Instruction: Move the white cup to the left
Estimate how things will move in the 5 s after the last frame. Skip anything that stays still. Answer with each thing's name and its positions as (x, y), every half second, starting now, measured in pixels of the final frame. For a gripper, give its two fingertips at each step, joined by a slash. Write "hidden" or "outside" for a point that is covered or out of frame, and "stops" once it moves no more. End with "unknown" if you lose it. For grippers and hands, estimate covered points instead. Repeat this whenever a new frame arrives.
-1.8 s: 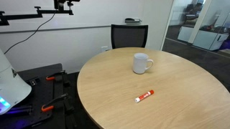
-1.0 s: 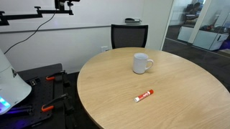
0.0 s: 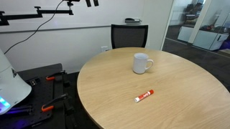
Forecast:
gripper: (97, 6)/(90, 6) (110, 7)/(100, 8) (115, 21)/(104, 19) (116, 21)/(105, 20) (120, 27)/(109, 26) (127, 36)/(115, 34) (133, 43)/(120, 41) (139, 46)/(126, 43) (139, 49)/(127, 46) (138, 53)/(126, 50) (138, 53)/(126, 50)

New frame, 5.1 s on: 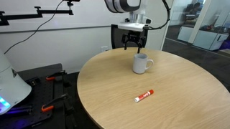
white cup: (142, 63) (142, 63) (142, 63) (140, 63) (138, 63) (136, 62) (130, 59) (124, 57) (119, 55) (116, 55) (115, 55)
gripper: (138, 53)/(126, 50) (139, 56)/(127, 53) (136, 60)/(128, 58) (133, 60)/(132, 60) (133, 60)/(132, 59) (130, 58)/(129, 57) (125, 55)/(124, 55) (119, 53)/(117, 53) (113, 52)/(112, 51) (111, 50)/(109, 50) (111, 50)/(108, 50)

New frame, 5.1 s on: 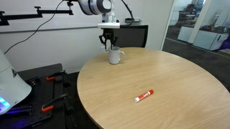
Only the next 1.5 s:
gripper: (111, 49)/(106, 49) (113, 44)/(102, 44) (114, 36)/(102, 37) (114, 28)/(102, 31)

